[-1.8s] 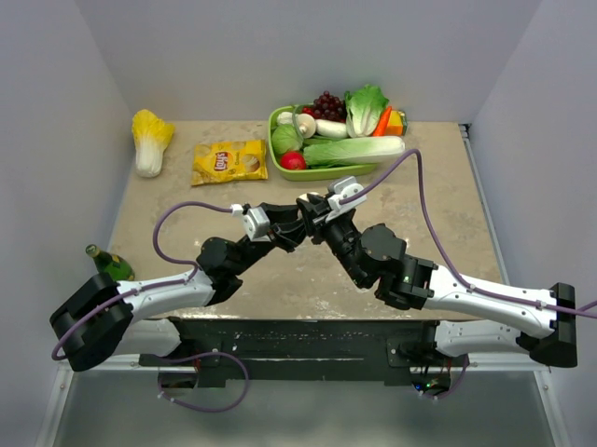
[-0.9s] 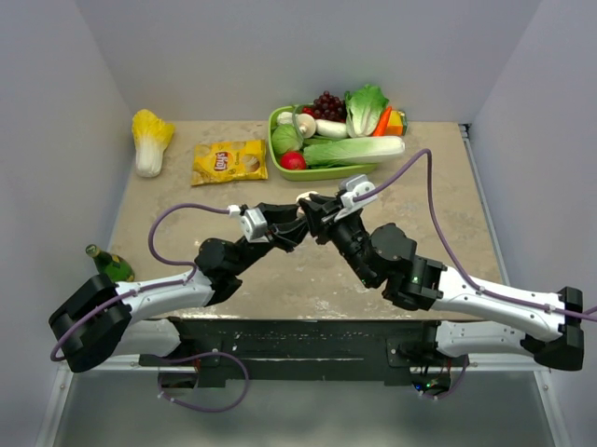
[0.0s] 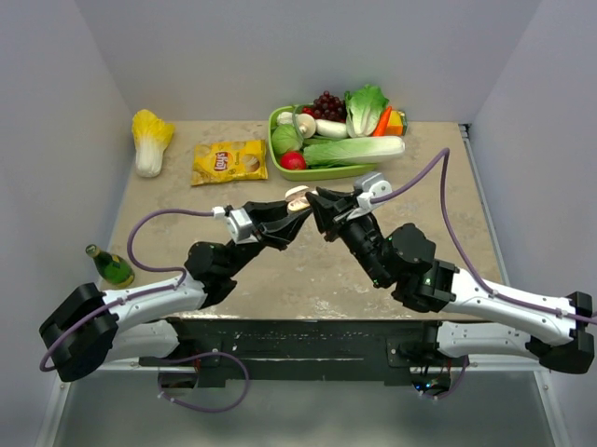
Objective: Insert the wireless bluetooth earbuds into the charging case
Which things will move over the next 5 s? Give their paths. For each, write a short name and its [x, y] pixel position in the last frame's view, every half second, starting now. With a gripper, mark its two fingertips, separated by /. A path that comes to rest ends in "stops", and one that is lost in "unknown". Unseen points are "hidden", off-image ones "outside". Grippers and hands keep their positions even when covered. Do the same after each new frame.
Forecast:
beige charging case: [298, 198] [294, 179] [301, 170] [308, 172] [311, 172] [310, 172] [310, 171] [310, 172] [311, 173] [291, 191] [271, 209]
beige earbud: [307, 197] [303, 175] hidden hidden hidden hidden hidden hidden hidden hidden [277, 211]
robot's left gripper: [305, 198]/[312, 207] [302, 176]/[309, 185] [311, 170]/[318, 178] [317, 174]/[324, 182] [317, 175]/[324, 183] [316, 175]/[323, 183] [317, 176]/[324, 184] [317, 177]/[325, 186] [317, 177]/[324, 186] [313, 184]/[320, 192] [277, 210]/[284, 217]
robot's right gripper: [308, 191]/[315, 188] [307, 162]/[315, 158] [297, 165]/[304, 160] [291, 176]/[298, 171] [301, 171]/[308, 168] [301, 170]/[308, 166] [300, 171]/[307, 167] [298, 170]/[305, 167] [299, 172]/[305, 169] [338, 159]/[345, 157] [341, 226]/[346, 225]

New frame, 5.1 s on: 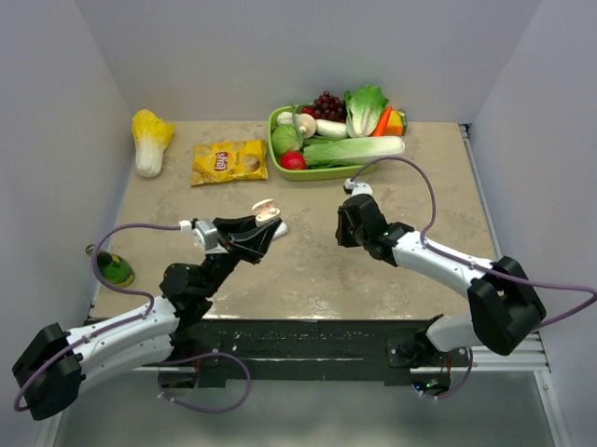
beige charging case: [266, 211] [266, 218] [267, 220] [268, 221] [269, 222] [271, 223] [271, 222] [271, 221] [283, 216] [294, 208] [302, 203]
beige earbud: [272, 213] [272, 220] [273, 222] [274, 223] [276, 224] [277, 224] [277, 224] [278, 223] hidden hidden hidden
robot's left gripper: [273, 211]/[279, 218] [273, 220]/[279, 226] [273, 220]/[279, 226] [274, 221]/[281, 227] [276, 223]/[282, 229] [277, 224]/[283, 230] [277, 224]/[283, 230] [278, 223]/[284, 229] [291, 209]/[297, 217] [307, 206]/[313, 215] [310, 205]/[316, 215]
robot's right gripper: [338, 234]/[343, 234] [337, 244]/[341, 244] [335, 246]/[345, 245] [331, 237]/[343, 234] [337, 250]/[350, 245] [335, 249]/[347, 245] [338, 249]/[342, 247] [331, 211]/[336, 210] [310, 204]/[315, 201] [301, 202]/[306, 198] [294, 204]/[298, 200]

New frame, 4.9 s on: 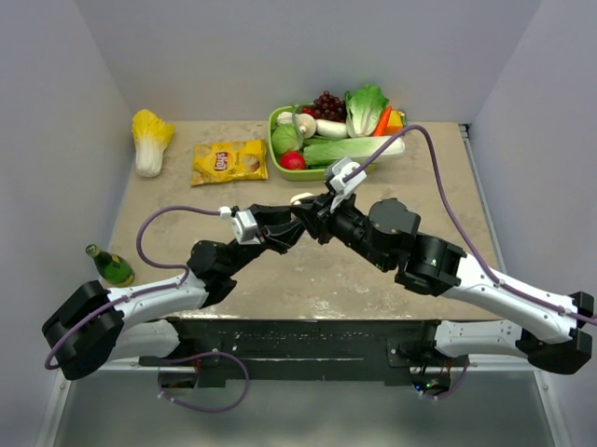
robot's left gripper: [309, 205]/[315, 214] [311, 207]/[317, 216] [311, 205]/[317, 215] [311, 205]/[317, 214] [311, 204]/[317, 213] [309, 201]/[315, 211] [307, 199]/[314, 208] [306, 198]/[313, 207] [305, 198]/[312, 207] [300, 196]/[307, 205] [298, 198]/[305, 207]
robot's right gripper: [293, 204]/[298, 200] [294, 202]/[299, 199] [294, 203]/[299, 199] [290, 207]/[299, 200] [292, 208]/[307, 197] [297, 202]/[312, 192] [282, 200]/[311, 184] [284, 199]/[313, 184] [291, 202]/[320, 187] [301, 199]/[331, 185] [318, 191]/[346, 180]

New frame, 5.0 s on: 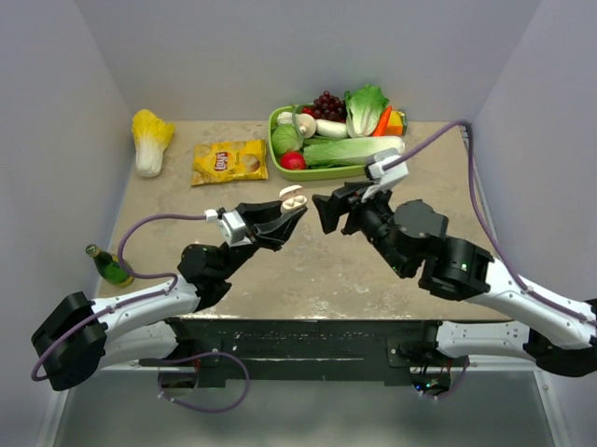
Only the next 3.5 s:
beige charging case: [293, 197] [297, 226] [298, 235] [298, 224] [301, 222] [307, 228] [313, 234] [316, 237]
beige earbud: [299, 200] [303, 230] [303, 238] hidden hidden hidden hidden hidden
beige earbud: [289, 203] [292, 232] [294, 239] hidden hidden hidden hidden hidden
robot's left gripper: [298, 197]/[305, 206] [303, 225]/[308, 236] [306, 231]/[310, 243] [305, 227]/[309, 237] [315, 226]/[321, 230] [317, 232]/[324, 232] [315, 236]/[326, 236] [273, 234]/[295, 232]
robot's right gripper: [315, 194]/[344, 182] [309, 185]/[309, 185] [294, 208]/[295, 208] [297, 215]/[297, 215] [325, 210]/[348, 203] [327, 224]/[350, 217] [326, 228]/[350, 220] [333, 228]/[358, 220]

